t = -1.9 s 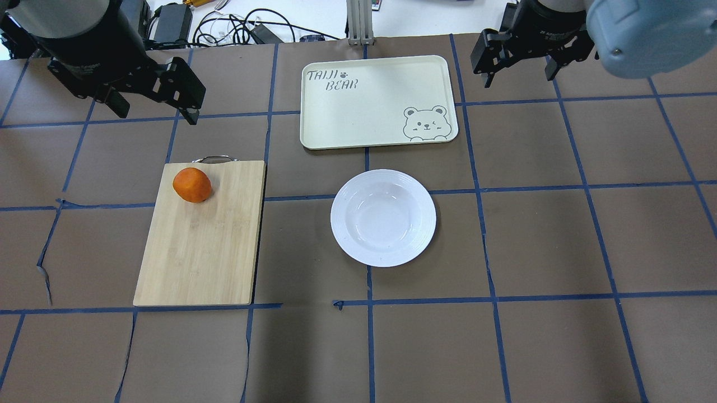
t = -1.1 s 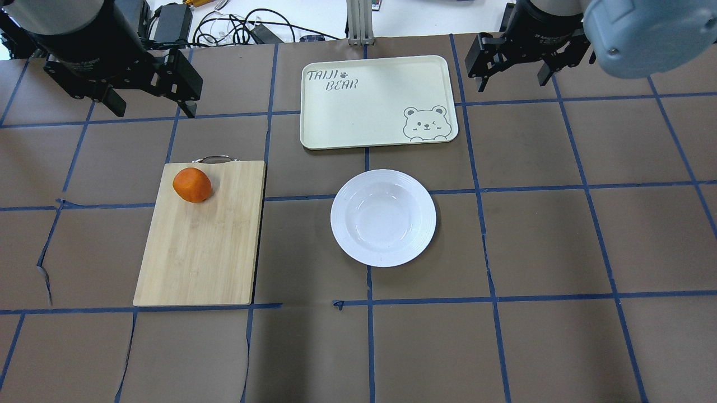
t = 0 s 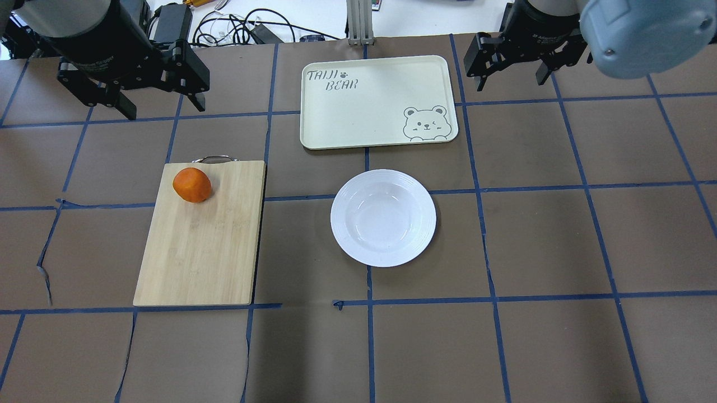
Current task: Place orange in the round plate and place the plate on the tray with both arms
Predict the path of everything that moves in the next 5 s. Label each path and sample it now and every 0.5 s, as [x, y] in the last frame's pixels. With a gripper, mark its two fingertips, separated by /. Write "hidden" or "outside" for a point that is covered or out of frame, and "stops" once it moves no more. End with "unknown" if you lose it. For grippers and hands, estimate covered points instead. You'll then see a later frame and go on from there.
orange: [193, 185] [193, 185] [193, 185] [192, 185] [188, 186] [187, 176] [230, 160] [333, 186] [372, 210] [387, 211] [398, 209]
robot's left gripper: [135, 118]/[199, 109] [147, 141]/[205, 133] [161, 146]/[207, 140] [160, 183]/[200, 177] [171, 202]/[207, 196] [180, 197]/[205, 193] [220, 177]/[246, 172] [328, 201]/[355, 193] [368, 235]/[395, 229] [354, 217]/[394, 206] [279, 159]/[322, 146]
robot's right gripper: [480, 86]/[536, 81] [480, 86]/[536, 81] [480, 85]/[536, 80] [481, 85]/[537, 80] [480, 86]/[536, 81] [480, 86]/[536, 81] [480, 87]/[536, 82] [480, 85]/[536, 81] [485, 75]/[542, 70] [477, 82]/[532, 78] [444, 128]/[492, 130]

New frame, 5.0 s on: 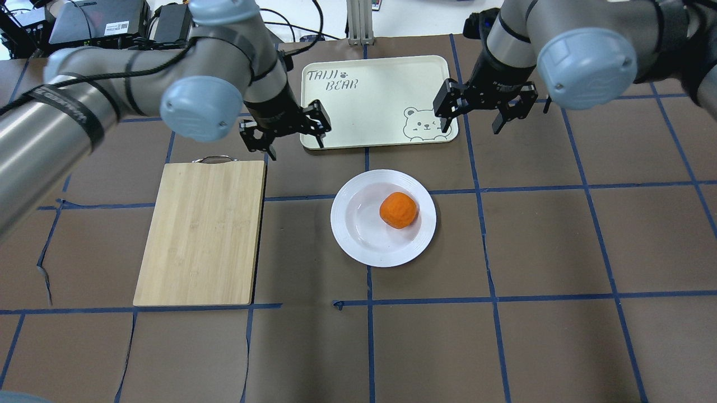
orange: [398, 209] [382, 199] [390, 201] [388, 201] [389, 201] [391, 202] [374, 198] [362, 179] [362, 118] [359, 69] [358, 74]
white round plate: [383, 217] [383, 217] [383, 217] [383, 217] [385, 218] [384, 218] [382, 212] [382, 181] [384, 117] [381, 70] [376, 75]
robot's left gripper: [279, 159]/[322, 146] [216, 125]/[268, 115] [204, 109]/[263, 101] [200, 118]/[259, 110] [198, 120]/[256, 112] stops
robot's right gripper: [444, 128]/[492, 130] [424, 180]/[463, 184] [415, 215]/[453, 220] [410, 227]/[444, 233] [408, 226]/[436, 234] [410, 226]/[423, 230] [412, 214]/[416, 216] [412, 191]/[415, 192] [414, 121]/[416, 122] [410, 75]/[412, 76] [403, 83]/[405, 84]

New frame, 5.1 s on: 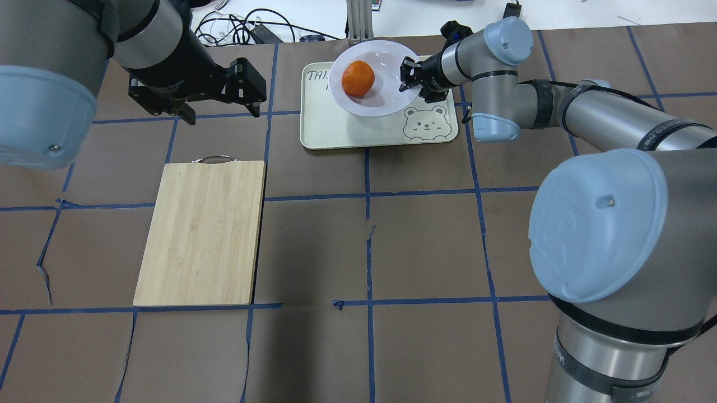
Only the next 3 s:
orange: [357, 78] [360, 93] [380, 95] stops
robot's right gripper: [403, 86]/[405, 88] [402, 82]/[411, 88] [420, 62]/[449, 79] [468, 55]/[506, 66] [486, 63]/[537, 65] [476, 65]/[532, 64] [480, 72]/[537, 70]

